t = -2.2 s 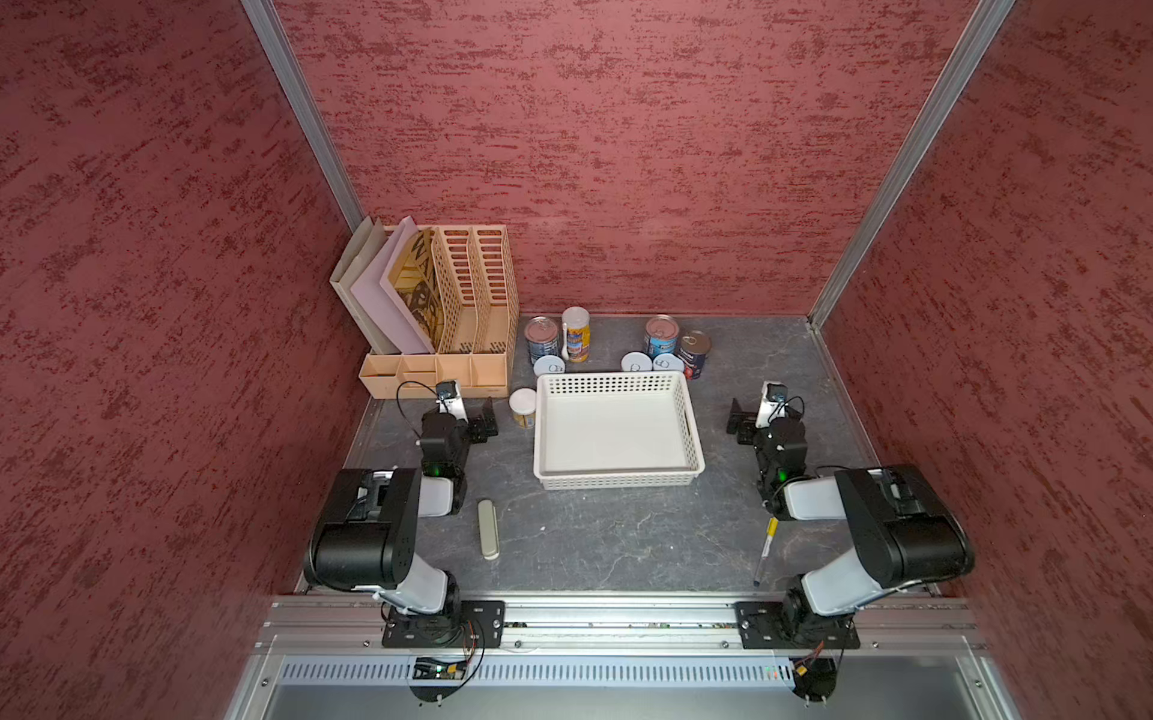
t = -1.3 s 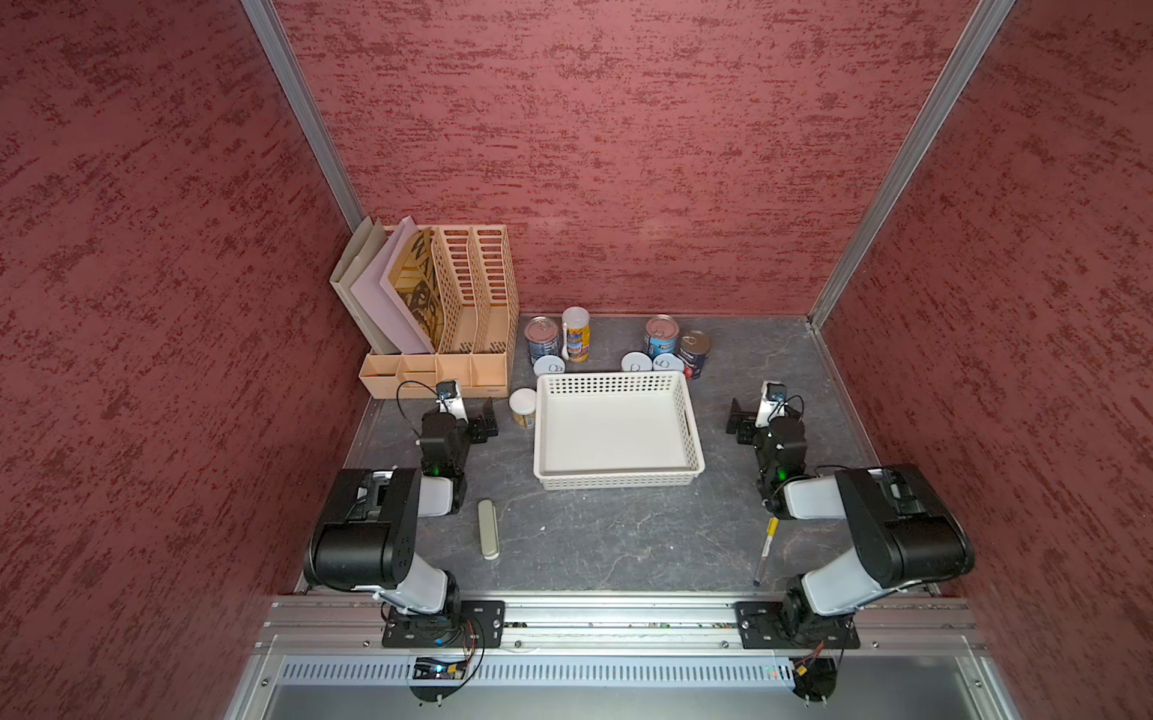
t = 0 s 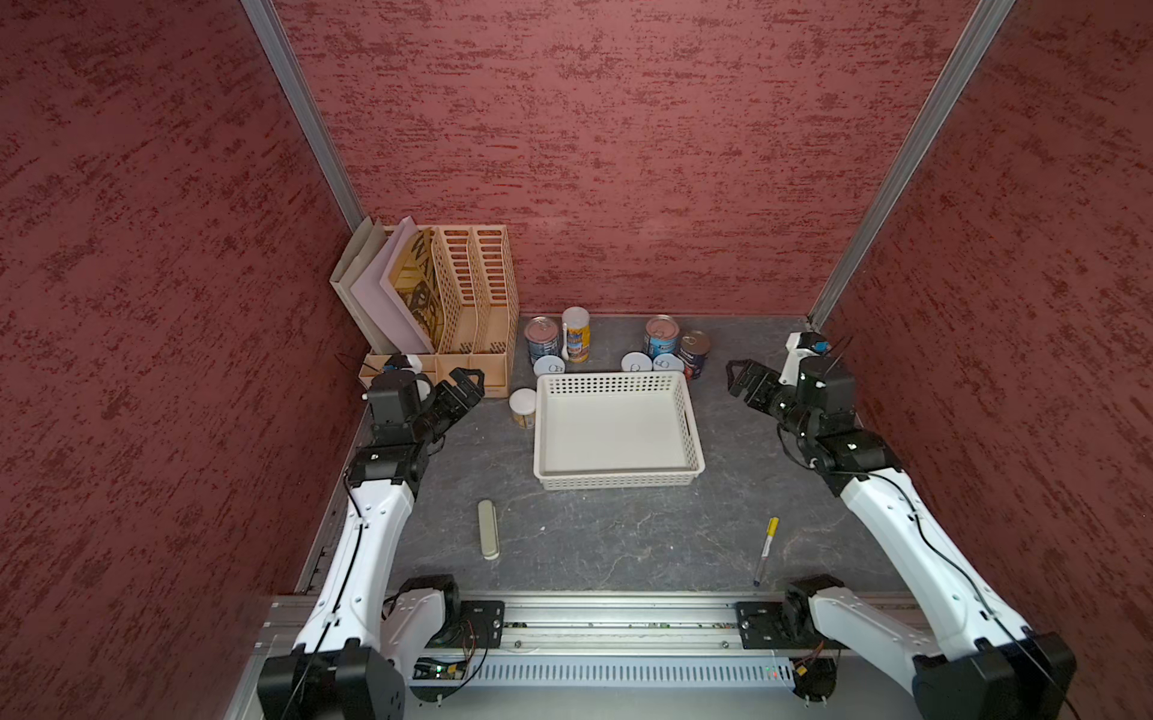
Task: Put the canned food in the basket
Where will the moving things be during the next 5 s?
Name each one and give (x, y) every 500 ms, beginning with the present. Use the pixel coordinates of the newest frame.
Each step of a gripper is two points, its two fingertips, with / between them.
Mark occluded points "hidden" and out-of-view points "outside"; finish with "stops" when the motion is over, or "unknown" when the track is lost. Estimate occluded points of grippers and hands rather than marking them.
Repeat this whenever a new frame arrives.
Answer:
white plastic basket: (618, 430) (618, 430) (618, 430) (618, 430) (616, 430) (614, 433) (612, 439) (623, 476) (624, 490) stops
robot's left gripper: (453, 401)/(482, 373) (468, 416)/(492, 384) (474, 414)/(506, 385) stops
robot's right gripper: (727, 364)/(765, 379) (667, 383)/(705, 387) (660, 395)/(701, 397) (664, 405)/(695, 407) (666, 390)/(689, 392) (675, 393)/(679, 393) (681, 405)/(685, 406) (692, 441)/(696, 442) (689, 450)/(693, 450) (678, 440)/(709, 446) (688, 359)/(731, 369)

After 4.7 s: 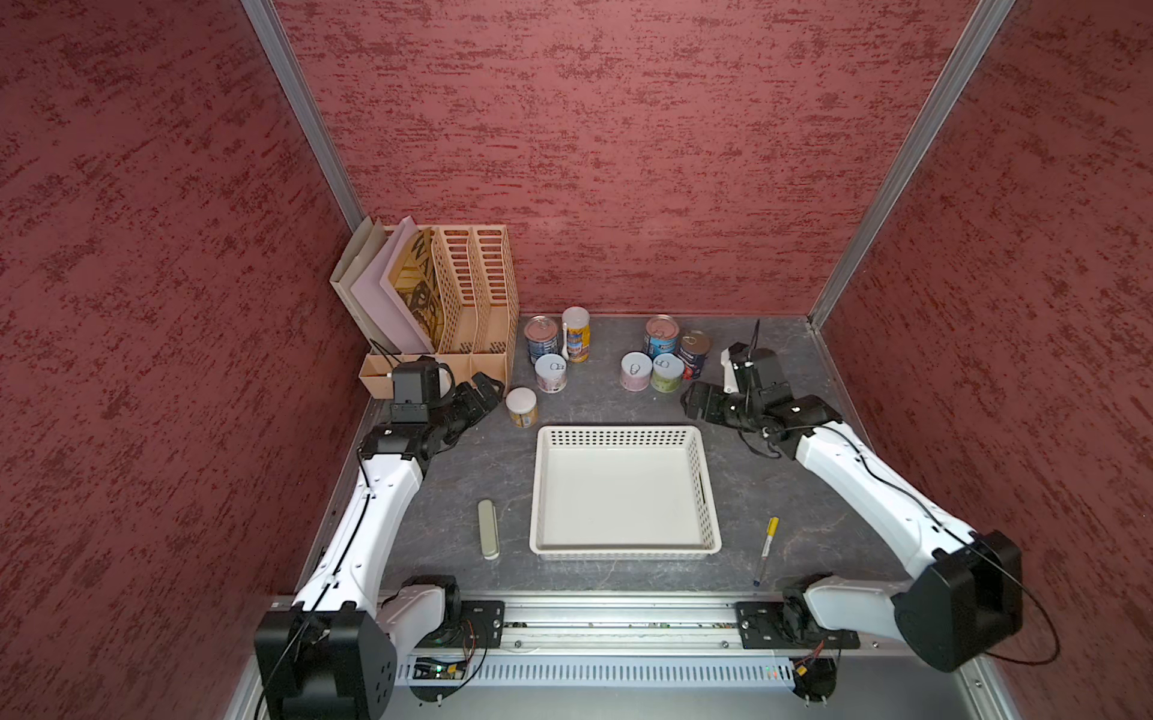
dark tomato can: (694, 355) (694, 355) (694, 355) (694, 355) (694, 355) (697, 357) (706, 358) (707, 356) (686, 402) (677, 449) (675, 454)
robot's right gripper: (681, 399)/(721, 407) (685, 373)/(726, 380) (683, 352)/(722, 356) (680, 342)/(717, 346) (681, 339)/(709, 343) (684, 345)/(713, 349) (697, 344)/(727, 350) (703, 334)/(737, 342) (676, 383)/(712, 381) (667, 435)/(701, 429) (662, 439)/(697, 434)

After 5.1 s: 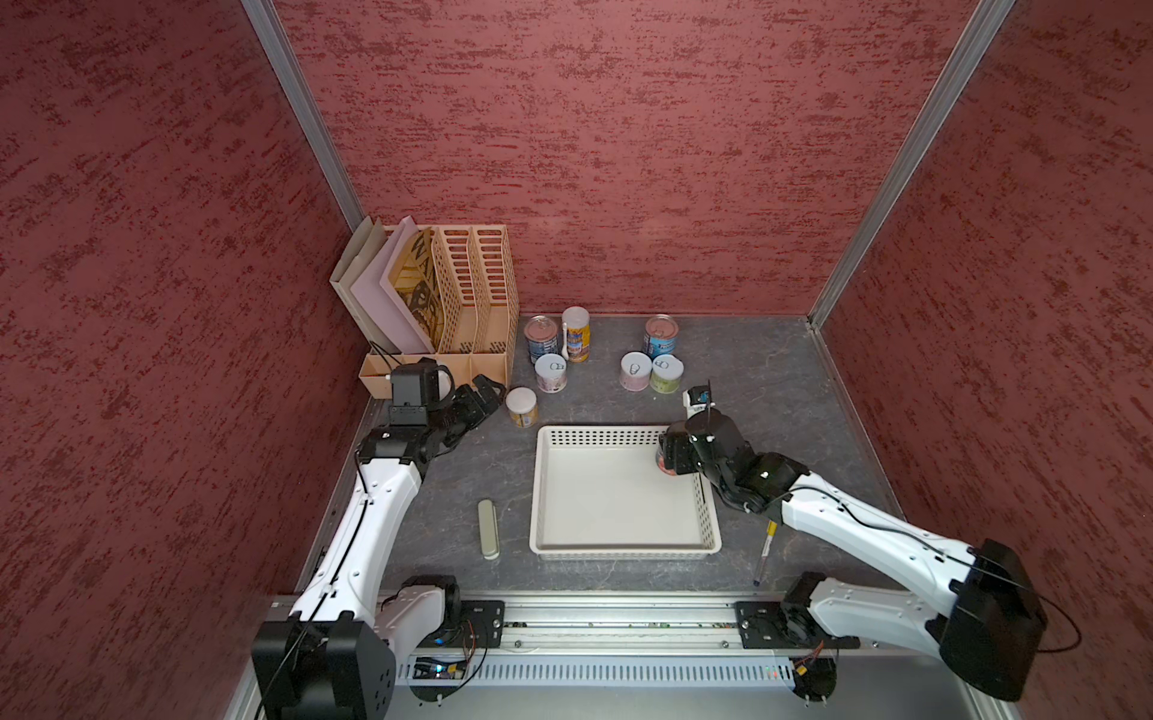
robot's left gripper: (473, 416)/(504, 389) (473, 416)/(504, 389) (473, 416)/(504, 389) (475, 416)/(505, 389) (503, 409)/(536, 388) (550, 341)/(589, 333) (559, 307)/(596, 315) (552, 317)/(587, 331) (558, 318)/(591, 332) (560, 312)/(591, 326) (565, 311)/(591, 322)
robot's right gripper: (661, 438)/(695, 432) (660, 440)/(693, 437) (658, 437)/(693, 435) (656, 426)/(700, 426) (661, 406)/(706, 407) (681, 410)/(725, 412) (683, 411)/(728, 413) (679, 413)/(723, 415) (674, 416)/(718, 418) stops

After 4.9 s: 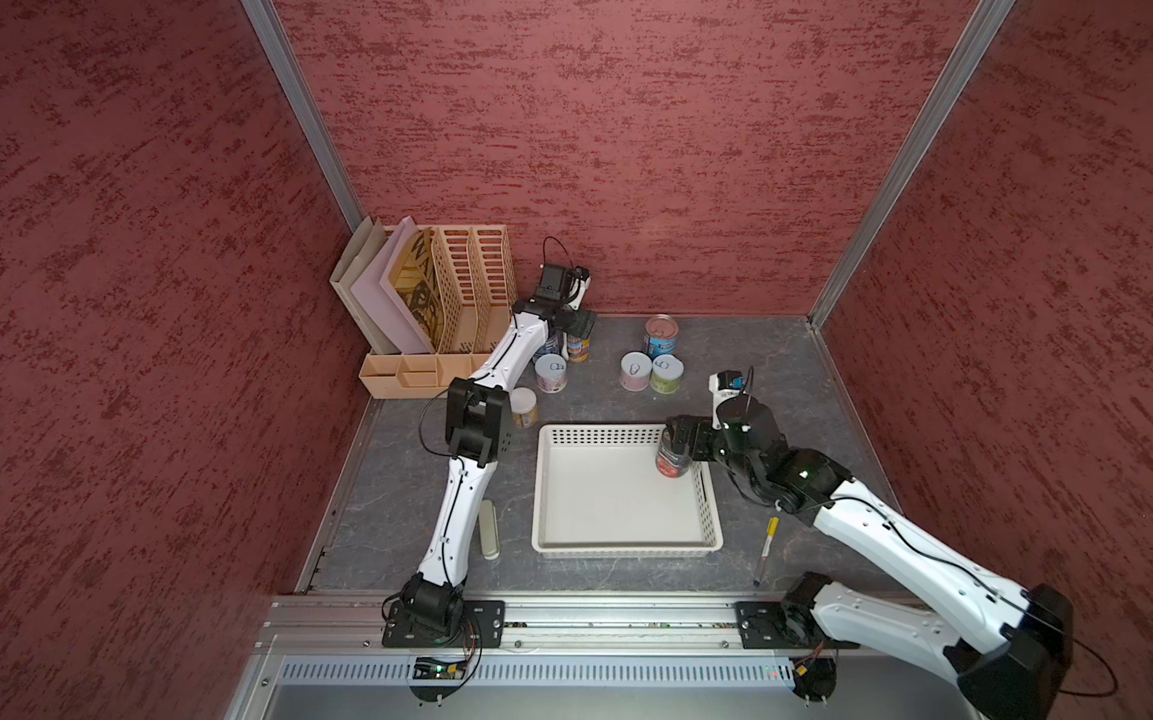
tall yellow can: (576, 335) (576, 335) (580, 339) (591, 342) (602, 365) (589, 421) (584, 443) (569, 443) stops
robot's left gripper: (564, 310)/(592, 322) (569, 313)/(593, 322) (569, 320)/(593, 327) (579, 319)/(606, 325) (587, 344)/(620, 350) (571, 407)/(605, 415) (570, 422)/(602, 429) (551, 424)/(582, 427) (549, 424)/(580, 427) (549, 422)/(580, 424) (542, 411)/(588, 413)

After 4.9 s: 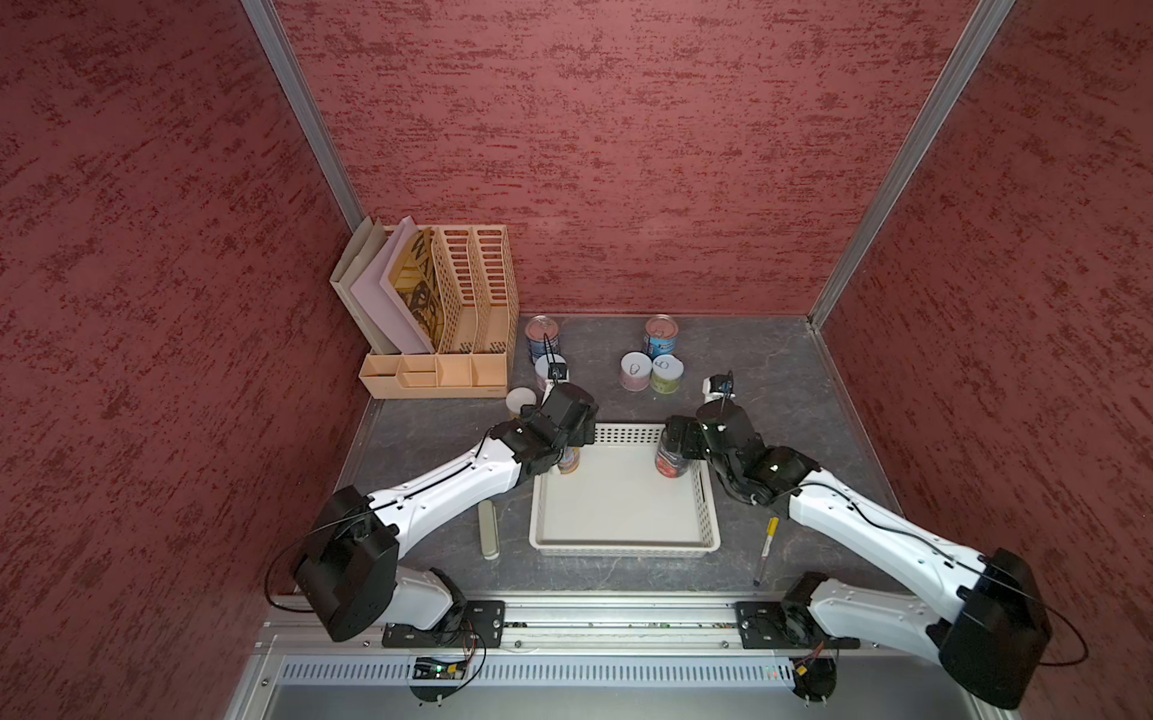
robot's left gripper: (544, 412)/(586, 414) (535, 398)/(583, 398) (509, 397)/(557, 390) (478, 403)/(522, 386) (482, 406)/(524, 387) (485, 407)/(527, 389) stops
robot's right gripper: (667, 420)/(711, 423) (667, 421)/(712, 423) (663, 391)/(707, 395) (658, 345)/(699, 353) (643, 342)/(682, 346) (649, 327)/(686, 332) (643, 328)/(678, 332) (645, 329)/(678, 331) (649, 334)/(683, 336) (654, 339)/(688, 341) (660, 331)/(695, 334)

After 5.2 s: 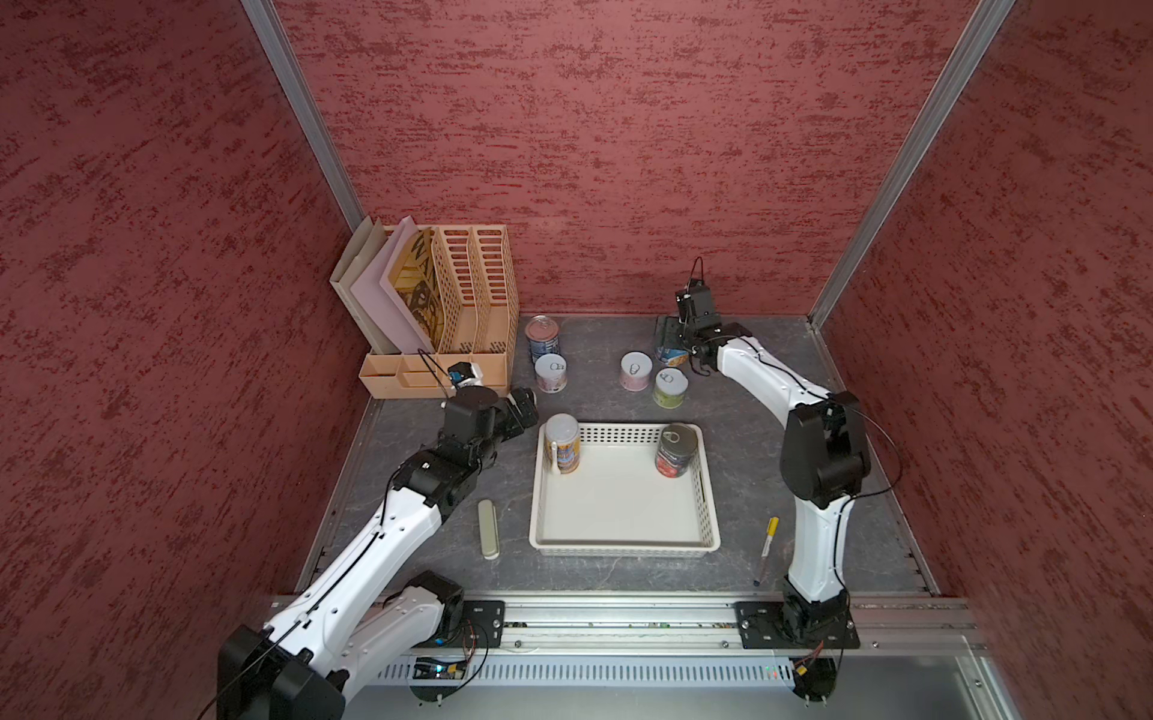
light blue soup can: (674, 344) (653, 346) (634, 369) (637, 435) (648, 462) (657, 468) (664, 475) (673, 480) stops
robot's right gripper: (661, 326)/(697, 330) (640, 322)/(679, 321) (610, 354)/(654, 342) (614, 442)/(655, 419) (629, 461)/(669, 443) (638, 464)/(678, 452) (646, 471)/(686, 461) (654, 473)/(694, 464) (659, 473)/(699, 467) (659, 472)/(704, 466) (661, 447)/(707, 444)

